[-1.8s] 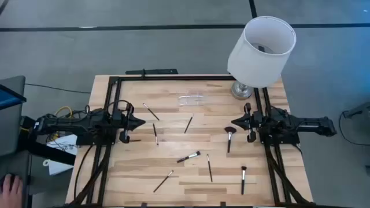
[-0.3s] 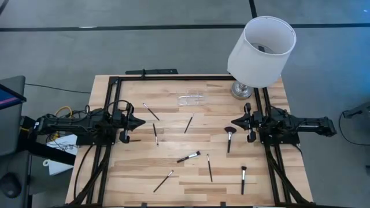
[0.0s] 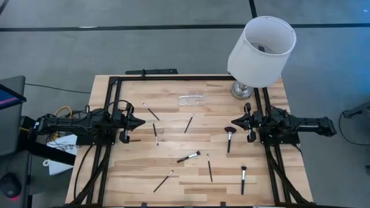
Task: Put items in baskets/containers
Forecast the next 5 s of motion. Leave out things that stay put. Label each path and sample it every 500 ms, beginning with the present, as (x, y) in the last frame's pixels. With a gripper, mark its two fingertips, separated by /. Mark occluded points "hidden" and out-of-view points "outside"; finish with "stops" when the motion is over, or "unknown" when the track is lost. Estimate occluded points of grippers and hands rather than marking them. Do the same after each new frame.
robot's left gripper: (145, 122)/(145, 122) (145, 122)/(145, 122) (145, 122)/(145, 122) (145, 122)/(145, 122) (145, 122)/(145, 122) (145, 122)/(145, 122) (144, 121)/(144, 121) (138, 113)/(138, 113) (164, 116)/(164, 117) (165, 118)/(164, 122) (164, 126)/(162, 132)
robot's right gripper: (231, 122)/(231, 122) (231, 122)/(231, 122) (231, 122)/(231, 122) (231, 122)/(231, 122) (231, 122)/(231, 122) (234, 118)/(234, 118) (230, 121)/(229, 120) (223, 137)/(224, 134) (229, 140)/(232, 139) stops

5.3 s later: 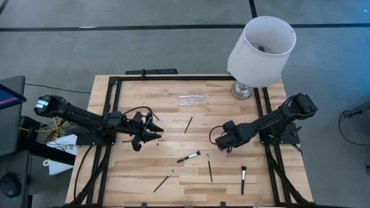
fan makeup brush: (230, 139) hidden hidden hidden (209, 140) (200, 129) (195, 129) (192, 130) (192, 123) (194, 110) (197, 96)
robot's left gripper: (164, 131)/(162, 136) (162, 136)/(160, 141) (159, 144)/(157, 149) (161, 139)/(159, 145) (162, 135)/(160, 140) (162, 125)/(162, 130) (163, 126)/(162, 131) (161, 129)/(160, 134) (160, 117)/(160, 122) (160, 100)/(161, 106) (160, 92)/(161, 97)
robot's right gripper: (228, 139)/(232, 137) (228, 142)/(233, 140) (228, 144)/(229, 143) (221, 149)/(222, 148) (209, 141)/(210, 140) (198, 129)/(199, 128) (196, 129)/(197, 128) (191, 133)/(192, 132) (192, 125)/(193, 123) (193, 111)/(194, 110) (196, 97)/(197, 96)

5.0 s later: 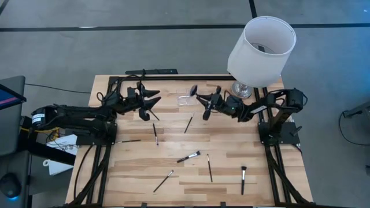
fan makeup brush: (197, 96) (202, 86) (204, 85) (203, 86) (201, 86) (202, 86) (202, 86) (202, 85) (199, 88) (199, 90) (199, 91)
robot's right gripper: (196, 97)/(197, 96) (200, 87)/(201, 86) (202, 86)/(202, 85) (201, 87)/(202, 86) (200, 87)/(201, 85) (200, 87)/(201, 86) (201, 87)/(201, 86) (200, 85)/(201, 84) (197, 88)/(198, 87) stops

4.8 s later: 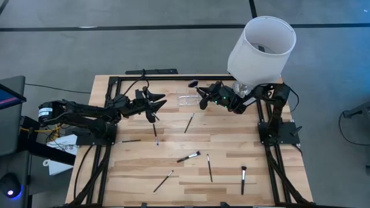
robot's left gripper: (166, 96)/(167, 100) (166, 96)/(167, 100) (166, 97)/(167, 102) (167, 99)/(168, 105) (175, 122)/(175, 127) (175, 129)/(175, 135) (186, 139)/(187, 146) (192, 144)/(192, 151) (194, 146)/(193, 154) (198, 148)/(198, 155) (191, 143)/(191, 150)
robot's right gripper: (197, 90)/(198, 88) (198, 91)/(201, 88) (204, 105)/(206, 102) (203, 109)/(204, 106) (207, 109)/(208, 106) stops

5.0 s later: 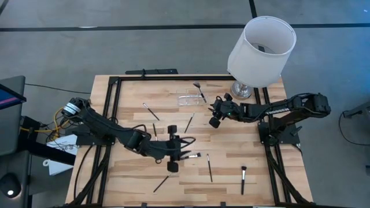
flat makeup brush with wide silver ferrule: (189, 157) (189, 157) (189, 157) (189, 157) (189, 157) (189, 155) (186, 151) (184, 140) (171, 123) (177, 130) (182, 132)
robot's left gripper: (191, 143)/(191, 150) (188, 144)/(188, 150) (191, 155)/(190, 161) (189, 151)/(189, 159) (189, 151)/(189, 159) (188, 151)/(189, 155) (187, 151)/(187, 152) (185, 140)/(185, 141) (172, 122)/(172, 123) (180, 129)/(180, 131) (184, 133)/(184, 135)
robot's right gripper: (208, 108)/(210, 106) (208, 110)/(209, 107) (209, 110)/(210, 108) (209, 110)/(210, 108) (209, 110)/(210, 108) (209, 110)/(210, 108) (207, 114)/(208, 112) (199, 124)/(199, 121) (197, 124)/(196, 120) (194, 130)/(193, 120) (188, 138)/(186, 126)

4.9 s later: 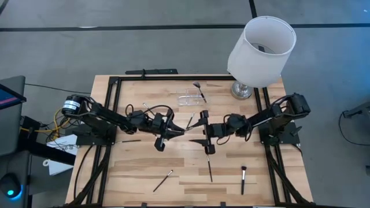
flat makeup brush with wide silver ferrule: (182, 132) (182, 135) (183, 135) (185, 134) (188, 127) (197, 102) (202, 93) stops
robot's left gripper: (184, 132)/(184, 134) (184, 134)/(184, 136) (185, 135)/(184, 137) (185, 135)/(184, 137) (182, 128)/(181, 135) (170, 105)/(172, 112) (164, 106)/(167, 111) (164, 113)/(167, 117) (162, 108)/(165, 112) (160, 105)/(162, 108) (161, 108)/(163, 111)
robot's right gripper: (188, 139)/(187, 128) (188, 136)/(187, 125) (183, 136)/(182, 127) (183, 134)/(183, 133) (187, 128)/(187, 127) (193, 93)/(194, 92) (195, 90)/(196, 89) (201, 92)/(202, 91) (202, 95)/(203, 93) (202, 96)/(203, 93) (203, 111)/(204, 109)

